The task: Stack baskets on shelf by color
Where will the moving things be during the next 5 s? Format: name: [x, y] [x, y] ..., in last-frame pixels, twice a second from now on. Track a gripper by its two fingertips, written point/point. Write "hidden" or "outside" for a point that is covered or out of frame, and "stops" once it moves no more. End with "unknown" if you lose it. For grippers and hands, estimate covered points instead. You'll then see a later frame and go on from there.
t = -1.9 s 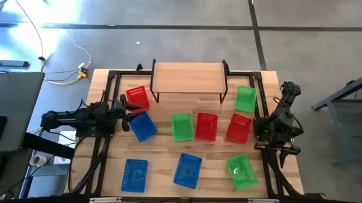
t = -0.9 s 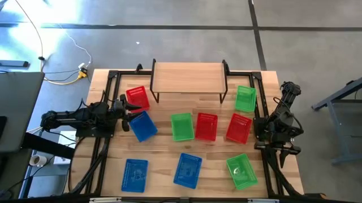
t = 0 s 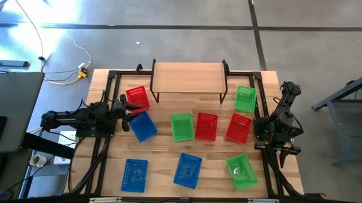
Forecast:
robot's right gripper: [282, 168]/[276, 167] [282, 168]/[276, 167] [275, 167]/[269, 165] [263, 157]/[257, 154] [262, 129]/[257, 125] [260, 102]/[257, 99] [250, 94]/[250, 92] [247, 97]/[248, 96] [232, 113]/[231, 110] [222, 100]/[222, 98] [213, 110]/[214, 110]

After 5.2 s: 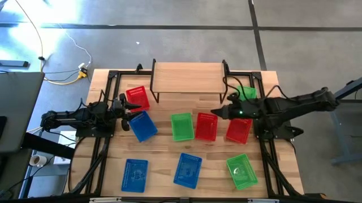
red plastic basket: [206, 127] [206, 127] [206, 127] [206, 127] [206, 127] [209, 128] [209, 119] [209, 106] [209, 94] [211, 85] [213, 76]
robot's right gripper: [210, 111]/[212, 111] [215, 117]/[218, 117] [214, 124]/[218, 124] [214, 128]/[218, 128] [213, 129]/[217, 129] [217, 128]/[218, 128] [218, 124]/[218, 124] [219, 112]/[219, 112] [216, 88]/[216, 88] [220, 68]/[220, 68] [223, 64]/[223, 64]

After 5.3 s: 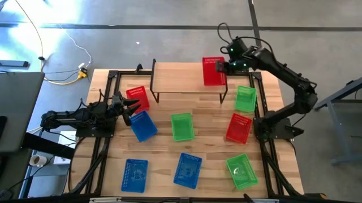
robot's left gripper: [140, 101]/[141, 105] [140, 101]/[141, 105] [140, 101]/[141, 105] [140, 101]/[141, 105] [140, 101]/[141, 105] [137, 96]/[139, 99] [135, 95]/[136, 98] [135, 102]/[137, 103] [137, 117]/[141, 116] [136, 123]/[140, 123] [134, 129]/[138, 128]
robot's right gripper: [222, 72]/[222, 72] [220, 78]/[220, 78] [221, 75]/[221, 75] [220, 75]/[221, 75] [219, 75]/[223, 75] [223, 70]/[227, 71] [222, 73]/[226, 73] [220, 76]/[223, 76] stops

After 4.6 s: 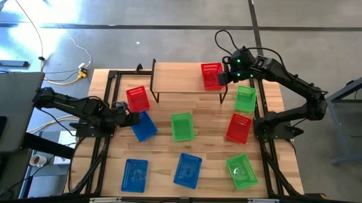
blue plastic basket: [143, 126] [143, 126] [143, 126] [143, 126] [143, 126] [143, 126] [145, 128] [152, 120] [156, 98] [160, 77] [163, 67]
robot's left gripper: [135, 124]/[139, 124] [134, 129]/[138, 129] [133, 132]/[136, 131] [132, 133]/[134, 132] [130, 132]/[135, 131] [132, 132]/[136, 131] [136, 133]/[136, 133] [146, 127]/[147, 127] [155, 107]/[155, 107] [153, 77]/[153, 77] [156, 67]/[156, 67]

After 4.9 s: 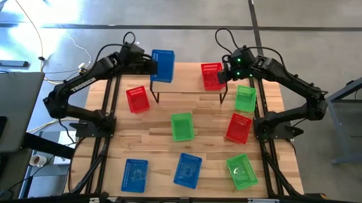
blue plastic basket: [162, 66] [166, 71] [164, 74] [165, 76] stops
robot's left gripper: [154, 66]/[155, 66] [158, 71]/[158, 71] [156, 75]/[156, 75] [156, 76]/[156, 76] [156, 76]/[157, 76] [156, 76]/[158, 76] [155, 70]/[158, 70] [156, 69]/[158, 70] [150, 82]/[152, 84] [147, 97]/[148, 99] [146, 103]/[148, 105]
robot's right gripper: [218, 75]/[222, 74] [218, 74]/[221, 74] [218, 74]/[221, 74] [218, 75]/[221, 74] [217, 76]/[220, 75] [217, 76]/[220, 75] [216, 77]/[219, 76] [207, 89]/[210, 87] [197, 112]/[199, 109] [189, 127]/[190, 123] [188, 137]/[187, 130]

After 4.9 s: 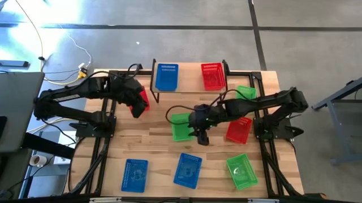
green plastic basket: [183, 127] [183, 127] [183, 127] [183, 126] [182, 126] [181, 121] [186, 104] [189, 99] [190, 95] [191, 84] [190, 79]
robot's right gripper: [188, 135]/[188, 128] [187, 144]/[185, 137] [186, 144]/[185, 138] [186, 140]/[186, 138] [186, 138]/[186, 138] [186, 132]/[186, 132] [189, 113]/[189, 113] [192, 110]/[192, 110] [192, 104]/[192, 104] [193, 91]/[193, 91] [192, 87]/[192, 87]

